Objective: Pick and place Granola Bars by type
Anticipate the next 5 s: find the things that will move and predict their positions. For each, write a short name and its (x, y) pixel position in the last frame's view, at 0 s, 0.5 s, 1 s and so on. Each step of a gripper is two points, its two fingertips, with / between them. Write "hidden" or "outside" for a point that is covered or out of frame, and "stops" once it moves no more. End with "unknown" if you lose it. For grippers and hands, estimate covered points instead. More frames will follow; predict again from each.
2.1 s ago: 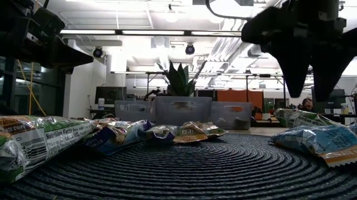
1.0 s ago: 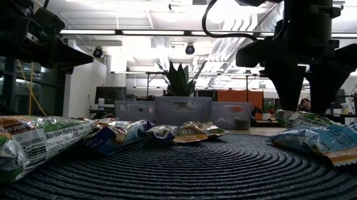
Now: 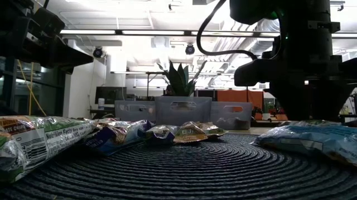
blue and white granola bar: hidden hidden (332, 121) (319, 85) (274, 43) (219, 29) (189, 31) (180, 61) (185, 90) (199, 103) (199, 103)
right gripper: (297, 129)/(321, 131) (303, 129)/(317, 131) (305, 122)/(320, 125) (289, 93)/(304, 93) (254, 52)/(264, 52) (212, 28)/(219, 31) (189, 24)/(194, 28) (178, 53)/(183, 56) (182, 84)/(188, 86) (193, 97)/(199, 99) (193, 97)/(199, 99)

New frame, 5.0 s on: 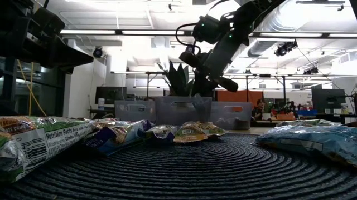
right gripper: (193, 97)/(199, 99) (192, 97)/(199, 99) (185, 92)/(197, 94) (187, 70)/(192, 78) (190, 36)/(194, 47) (194, 14)/(198, 29) (206, 11)/(213, 26) (228, 26)/(238, 38) (288, 51)/(301, 58) (287, 67)/(306, 77) (288, 86)/(317, 96)

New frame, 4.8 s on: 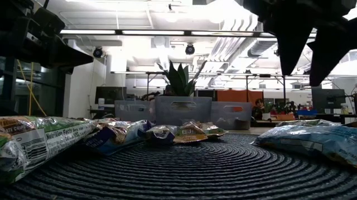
green granola bar: (308, 126) (308, 126) (308, 126) (309, 126) (311, 127) (311, 127) (293, 84) (271, 32) (223, 22) (175, 13) (127, 3)
right gripper: (286, 76)/(313, 87) (291, 102)/(323, 110) (292, 123)/(330, 128) (292, 133)/(332, 136) (296, 135)/(327, 137) (300, 133)/(319, 135) (272, 93)/(289, 93) (238, 44)/(254, 42) (201, 30)/(213, 29) (164, 15)/(172, 15) (127, 0)/(132, 2)

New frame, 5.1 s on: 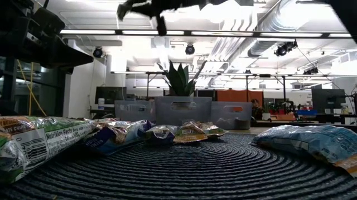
green granola bar: (122, 12) (123, 73) (133, 91) (137, 93) (134, 93) (135, 95) hidden hidden hidden hidden hidden
right gripper: (123, 6)/(128, 9) (124, 62)/(128, 65) (133, 82)/(137, 84) (134, 84)/(139, 87) (131, 81)/(137, 85) (131, 81)/(138, 85) (129, 81)/(135, 85) (126, 81)/(132, 84) (142, 60)/(151, 61) (158, 40)/(170, 39) (180, 33)/(198, 30)

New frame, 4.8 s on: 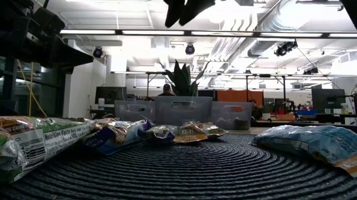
blue and orange granola bar: (313, 144) (313, 144) (313, 144) (313, 144) (313, 144) (313, 144) (316, 144) (318, 145) (313, 136) (274, 89) (236, 41)
right gripper: (167, 27)/(181, 25) (198, 43)/(225, 38) (229, 58)/(269, 51) (248, 77)/(296, 74) (267, 95)/(324, 96) (286, 113)/(351, 118) (283, 137)/(344, 141) (284, 147)/(342, 148) (280, 141)/(332, 139) (249, 84)/(288, 82) (218, 27)/(245, 25)

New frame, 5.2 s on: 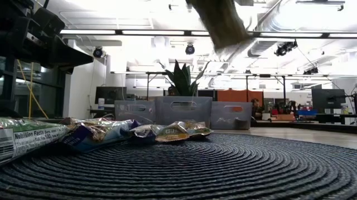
blue and orange granola bar: (221, 22) hidden hidden hidden (112, 16) (122, 65) (130, 85) (137, 91) (141, 95) (140, 96) (139, 97)
right gripper: (205, 4)/(228, 2) outside outside outside (110, 7)/(118, 10) (121, 57)/(127, 60) (130, 78)/(136, 81) (137, 86)/(143, 89) (140, 91)/(146, 93) (139, 92)/(145, 95) (138, 93)/(143, 96)

